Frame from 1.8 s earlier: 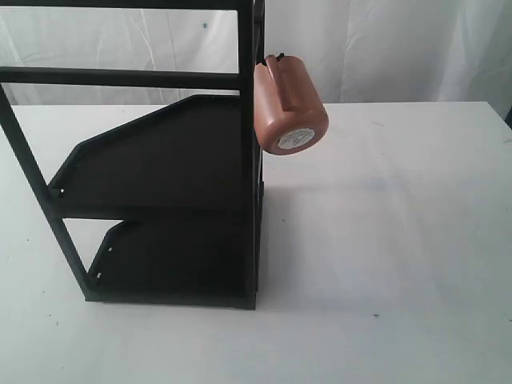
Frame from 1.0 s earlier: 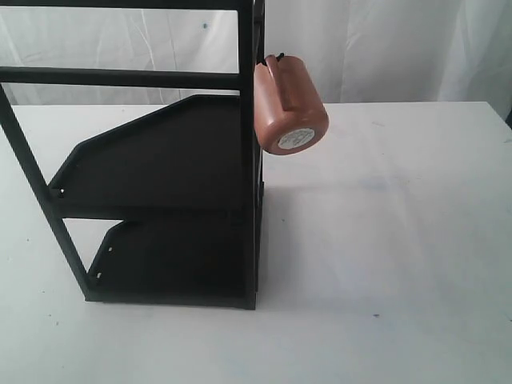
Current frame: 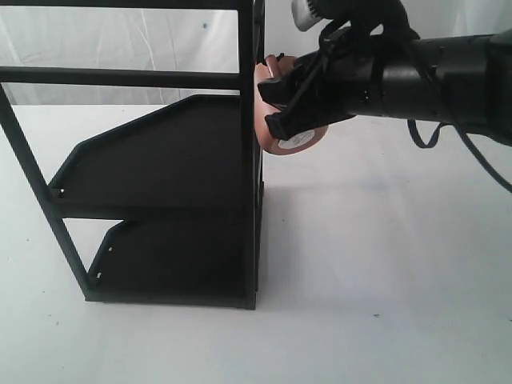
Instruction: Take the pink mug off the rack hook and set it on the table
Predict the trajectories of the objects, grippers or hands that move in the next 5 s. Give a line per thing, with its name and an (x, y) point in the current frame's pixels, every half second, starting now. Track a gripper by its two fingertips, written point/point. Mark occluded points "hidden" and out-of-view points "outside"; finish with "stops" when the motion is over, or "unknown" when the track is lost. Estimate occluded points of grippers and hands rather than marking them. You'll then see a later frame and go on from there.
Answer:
pink mug: (289, 105) (284, 102) (285, 98) (294, 97) (326, 114) (353, 128) (357, 130) (383, 144) (392, 155) (381, 158) (382, 170)
robot's right gripper: (262, 93)/(296, 71) (255, 98)/(282, 81) (268, 91)/(276, 86) (278, 76)/(286, 71) (312, 64)/(321, 59) (336, 133)/(345, 128) (340, 129)/(349, 125) (370, 124)/(380, 121) (388, 154)/(399, 149) (375, 148)/(386, 145) (376, 157)/(387, 153)

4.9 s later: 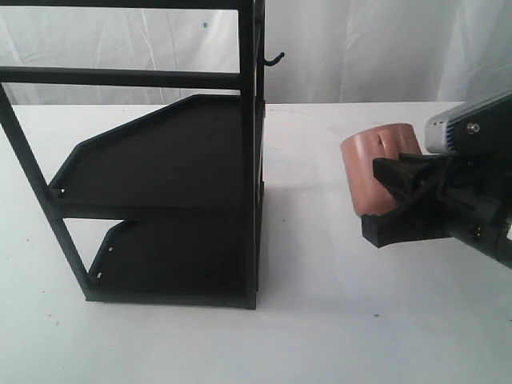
pink mug: (383, 171) (376, 165) (359, 165) (339, 168) (341, 180) (370, 198) (368, 201) stops
robot's right gripper: (377, 165)/(388, 161) (375, 141)/(385, 137) (346, 177)/(355, 174) (319, 167)/(327, 163) (315, 181)/(323, 177) (323, 208)/(328, 205) (318, 215)/(329, 209) (312, 230)/(333, 216) (323, 241)/(346, 226) (343, 246)/(368, 231) (415, 167)/(428, 163)

